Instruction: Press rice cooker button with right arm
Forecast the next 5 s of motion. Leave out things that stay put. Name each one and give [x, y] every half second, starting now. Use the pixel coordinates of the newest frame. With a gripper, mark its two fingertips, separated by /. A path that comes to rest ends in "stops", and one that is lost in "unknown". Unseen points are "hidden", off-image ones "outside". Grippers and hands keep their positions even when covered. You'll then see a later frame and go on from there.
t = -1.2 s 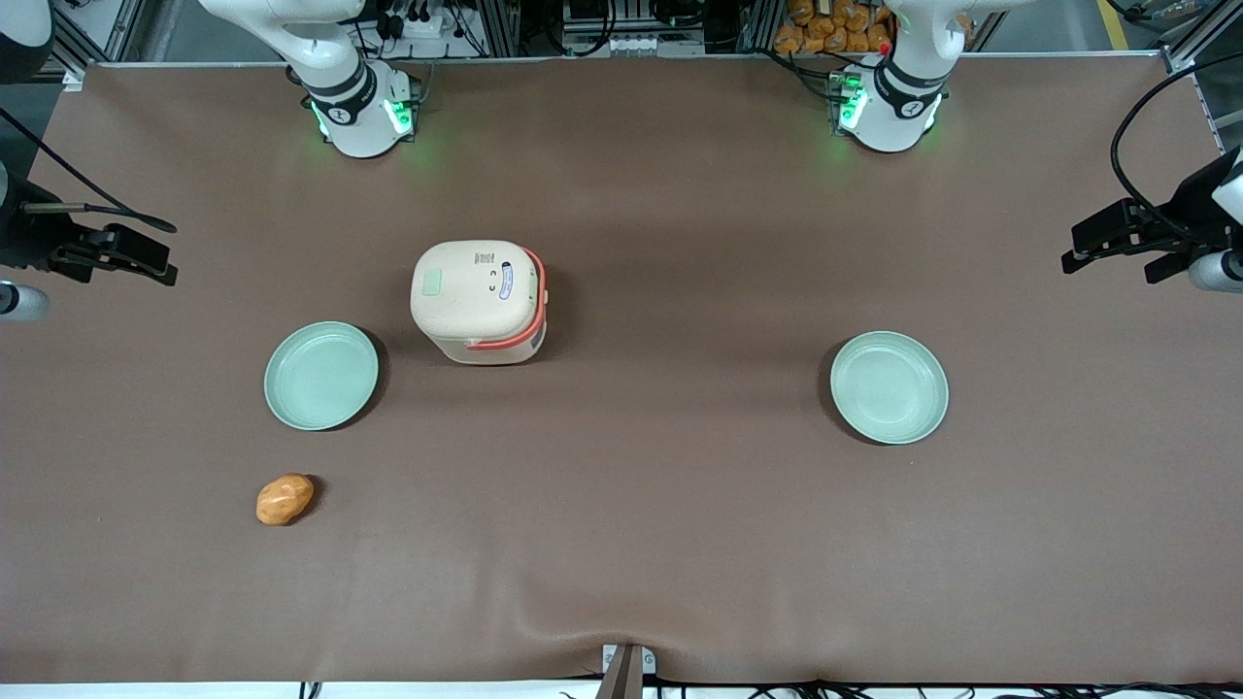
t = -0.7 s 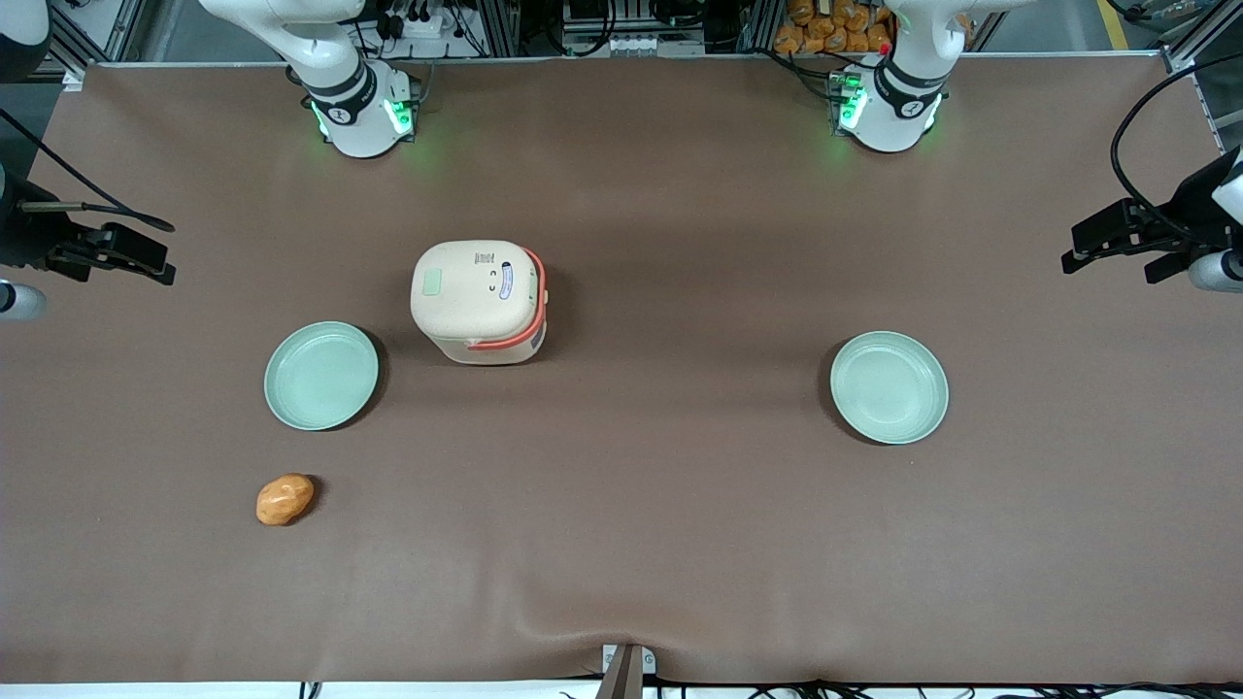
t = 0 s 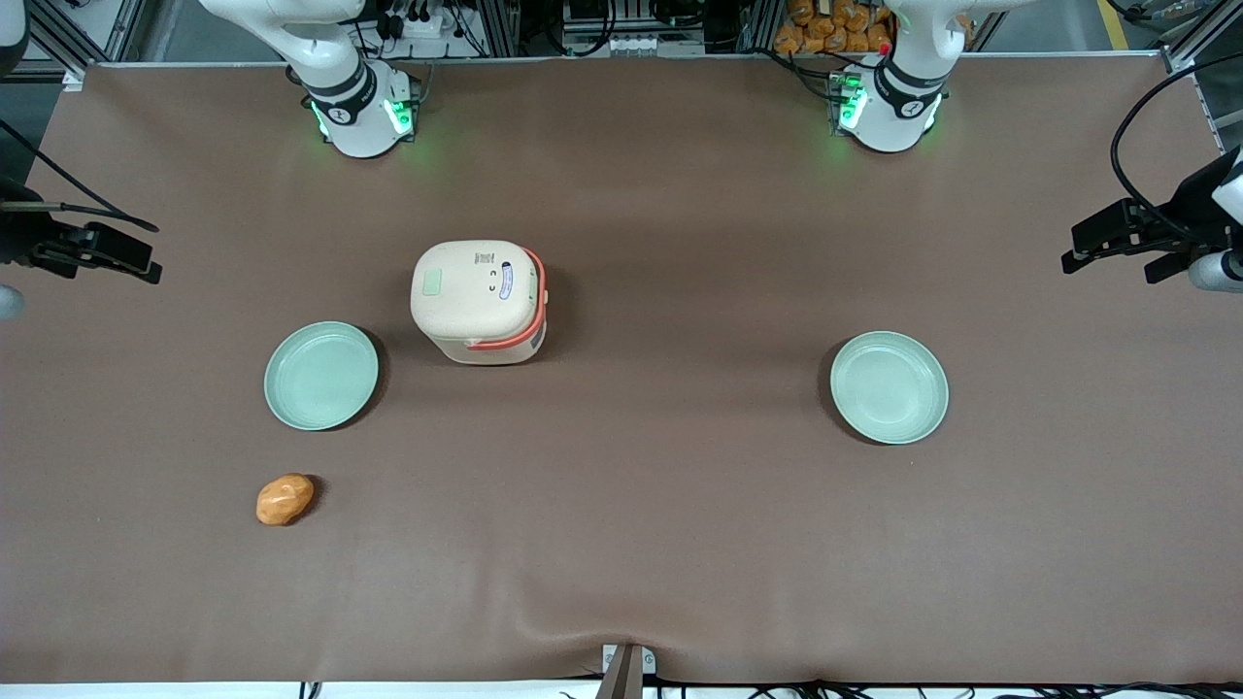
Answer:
gripper: [79, 271]/[156, 276] [66, 269]/[143, 275] [112, 256]/[175, 257] [243, 213]/[254, 212] [309, 229]/[315, 228] [368, 254]/[374, 252] [413, 264]/[418, 263] [420, 272]/[424, 271] [426, 277]/[429, 276] stops

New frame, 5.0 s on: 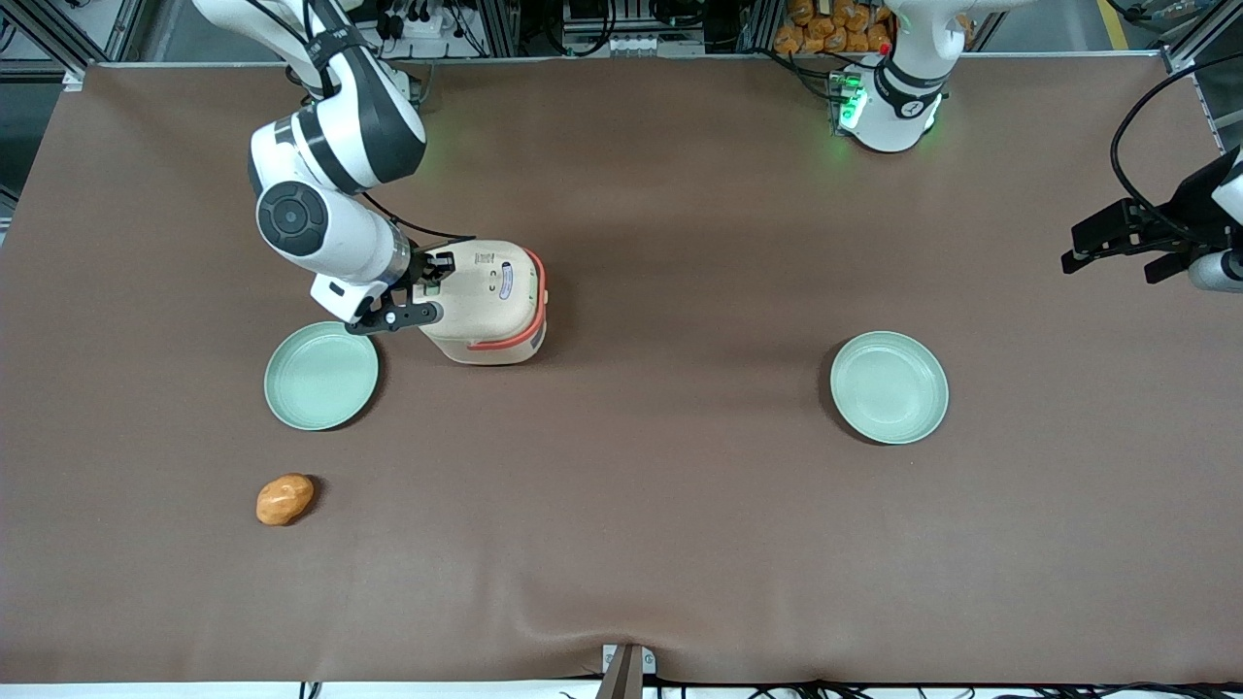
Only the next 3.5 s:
gripper: [433, 280]/[435, 280] [433, 280]/[435, 280] [427, 266]/[429, 266] [408, 252]/[422, 249] [330, 276]/[395, 262] [221, 268]/[296, 263] [120, 254]/[195, 255] [75, 251]/[157, 252]

